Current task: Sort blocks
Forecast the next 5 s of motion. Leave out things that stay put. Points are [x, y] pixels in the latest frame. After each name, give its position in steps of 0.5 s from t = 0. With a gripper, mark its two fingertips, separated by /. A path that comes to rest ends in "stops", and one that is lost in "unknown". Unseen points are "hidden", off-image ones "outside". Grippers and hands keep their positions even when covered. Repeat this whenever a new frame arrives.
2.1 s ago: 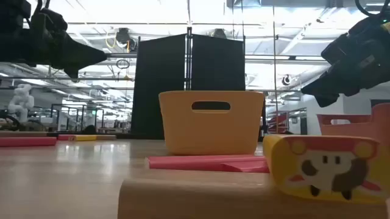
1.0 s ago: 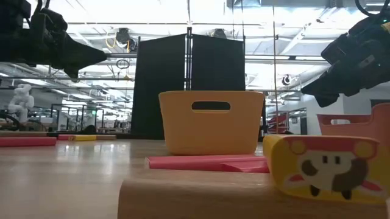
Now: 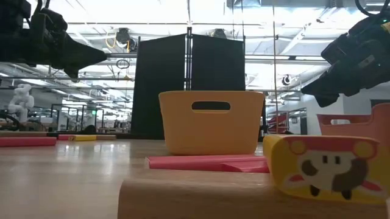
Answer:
robot's left gripper: [106, 60]/[105, 57] [106, 60]/[105, 57] [106, 60]/[105, 57] [106, 60]/[105, 57] [106, 53]/[105, 49] [108, 64]/[106, 60] [121, 57]/[121, 54] [130, 48]/[127, 45] [135, 67]/[132, 64] [145, 73]/[142, 68] [145, 73]/[142, 69]
robot's right gripper: [302, 92]/[302, 92] [302, 92]/[302, 92] [302, 92]/[302, 92] [301, 90]/[301, 90] [295, 65]/[295, 65] [290, 41]/[288, 43] outside/[252, 9] outside [279, 3]/[234, 10] [331, 52]/[257, 58] [332, 124]/[252, 111]

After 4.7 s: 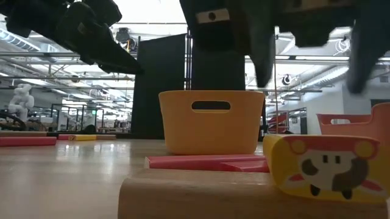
yellow block with cow picture: [326, 167] [321, 167] [312, 166] [284, 163] [250, 147] [207, 75] [193, 56] [210, 91] hidden hidden hidden
robot's left gripper: [145, 73]/[142, 69] [145, 73]/[142, 69] [145, 74]/[142, 69] [145, 74]/[141, 70] [145, 74]/[141, 70] [145, 74]/[142, 71] [131, 88]/[127, 88] [131, 83]/[129, 84] [135, 73]/[132, 73] [138, 84]/[136, 83] [143, 75]/[141, 74]
robot's right gripper: [343, 89]/[263, 86] [332, 126]/[252, 111] [310, 133]/[242, 120] [314, 159]/[249, 145] [290, 158]/[245, 148] [227, 67]/[200, 67] [223, 66]/[213, 70] [216, 93]/[210, 95] [227, 86]/[220, 91] [245, 72]/[245, 74] [283, 112]/[287, 113]

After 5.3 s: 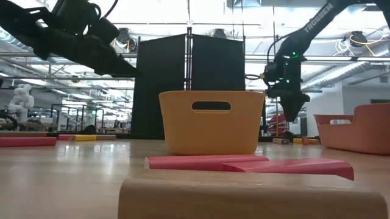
robot's right gripper: [289, 122]/[292, 122] [291, 126]/[297, 125] [270, 110]/[275, 111] [202, 84]/[211, 89] [180, 115]/[192, 119] [168, 134]/[180, 136] [168, 121]/[180, 121] [171, 129]/[184, 131] [171, 131]/[185, 134] [173, 137]/[187, 139] [174, 139]/[188, 141]

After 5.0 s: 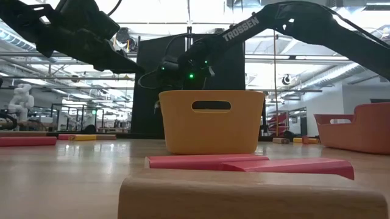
yellow block: hidden hidden [173, 134] [193, 107] [199, 84] [199, 76] [208, 102] hidden hidden hidden hidden
robot's left gripper: [144, 71]/[139, 69] [144, 72]/[138, 70] [144, 72]/[138, 70] [139, 74]/[133, 72] [138, 69]/[132, 67] [140, 63]/[135, 60] [141, 66]/[140, 64] [141, 67]/[140, 66] [139, 73]/[137, 73] [135, 79]/[132, 80] [142, 63]/[140, 64]
robot's right gripper: [174, 139]/[188, 141] [178, 141]/[187, 141] [167, 135]/[174, 136] [188, 106]/[194, 106] [210, 78]/[217, 78] [212, 72]/[219, 72] [214, 81]/[223, 82] [219, 48]/[227, 52] [247, 57]/[255, 58] [296, 99]/[303, 96] [299, 125]/[307, 124]

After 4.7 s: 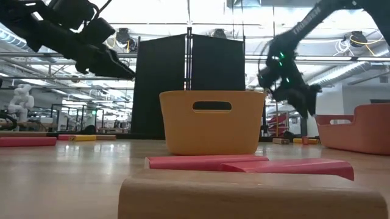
yellow block: [83, 138] [83, 138] [83, 138] [83, 138] [84, 138] [85, 138] [86, 138] [127, 111] [173, 51] [182, 26] [182, 20]
robot's left gripper: [137, 75]/[135, 76] [144, 55]/[143, 55] [116, 79]/[120, 78] [79, 115]/[87, 118] [79, 128]/[88, 131] [79, 138]/[87, 140] [84, 139]/[89, 140] [135, 112]/[138, 108] [182, 48]/[181, 44] [186, 29]/[186, 27] [187, 25]/[187, 23]
robot's right gripper: [307, 120]/[314, 117] [296, 124]/[304, 123] [266, 67]/[272, 70] [257, 53]/[259, 60] [258, 52]/[258, 59] [264, 55]/[263, 63] [262, 49]/[261, 57] [239, 30]/[237, 41] [203, 14]/[204, 24] [195, 7]/[197, 19] outside/[184, 10]

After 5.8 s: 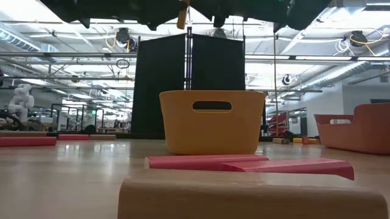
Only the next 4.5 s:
yellow block: [183, 9] [184, 7] [185, 5] [206, 74] [205, 102] hidden hidden hidden hidden hidden
robot's left gripper: [188, 10]/[188, 7] [188, 8]/[188, 4] [181, 32]/[182, 28] [103, 99]/[102, 98] [30, 104]/[31, 90] outside outside outside outside outside
robot's right gripper: outside outside outside [195, 62]/[196, 66] [205, 63]/[202, 71] [207, 67]/[202, 75] [195, 47]/[191, 56] [195, 47]/[191, 56] [195, 47]/[191, 56] [197, 50]/[193, 59]

